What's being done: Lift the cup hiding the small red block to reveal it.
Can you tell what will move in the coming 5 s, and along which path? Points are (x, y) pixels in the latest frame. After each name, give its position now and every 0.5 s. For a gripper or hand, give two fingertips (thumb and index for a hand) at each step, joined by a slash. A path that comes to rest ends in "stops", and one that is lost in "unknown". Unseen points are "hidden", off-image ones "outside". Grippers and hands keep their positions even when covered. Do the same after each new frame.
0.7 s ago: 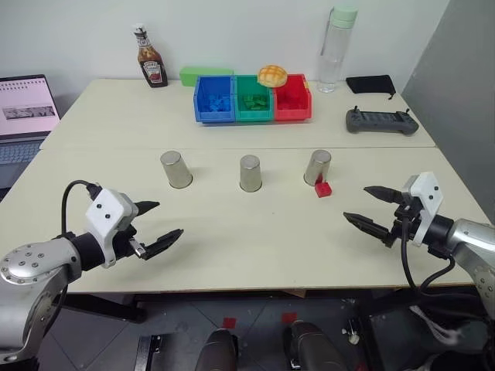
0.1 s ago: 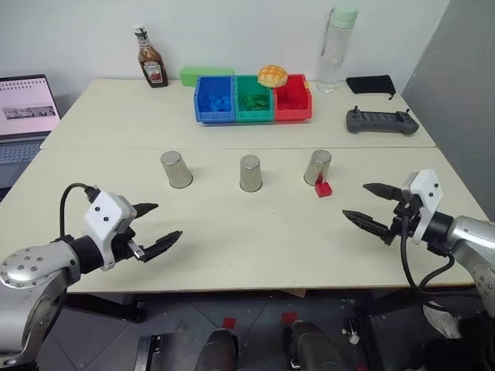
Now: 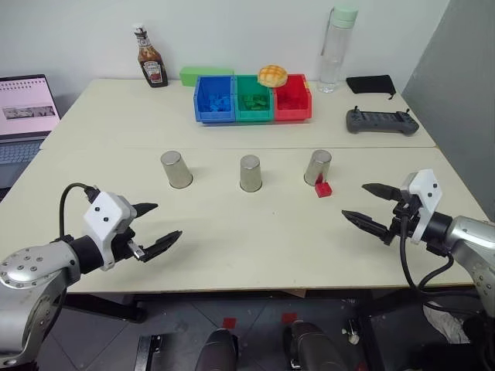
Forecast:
steel cup: (317, 168) (317, 168) (317, 168) (317, 168) (322, 174) (300, 173) (255, 166) (248, 172) stops
steel cup: (250, 173) (250, 173) (250, 173) (250, 173) (250, 173) (271, 176) (310, 176) (320, 170) stops
left gripper: (159, 205)/(183, 231) (160, 204)/(184, 231) (160, 203)/(184, 230) (159, 202)/(183, 230) (160, 203)/(184, 230) (161, 204)/(185, 230) (163, 205)/(186, 231) (165, 201)/(189, 227) (168, 201)/(191, 227) stops
right gripper: (361, 185)/(341, 211) (359, 186)/(339, 212) (357, 187)/(336, 213) (355, 186)/(335, 211) (354, 185)/(334, 211) (354, 187)/(334, 213) (351, 190)/(332, 215) (332, 185)/(314, 209) (299, 175)/(281, 194) (267, 165)/(248, 178) (252, 158)/(233, 168)
hand on the left: outside outside outside (324, 171)/(303, 166) (330, 179)/(308, 174) (308, 180)/(288, 174) (284, 150)/(266, 145) (359, 124)/(349, 123) outside outside outside
hand on the right: outside outside outside outside outside (275, 152)/(259, 155) (332, 139)/(315, 151) (458, 128)/(446, 141) outside outside outside

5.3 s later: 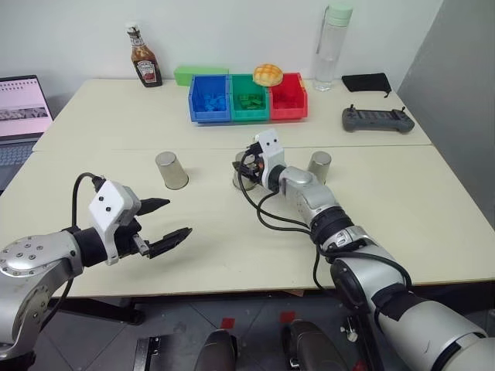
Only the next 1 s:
steel cup: (244, 170) (254, 136) (274, 162)
right gripper: (251, 155)/(232, 163) (261, 121)/(241, 128) (281, 148)/(262, 155)

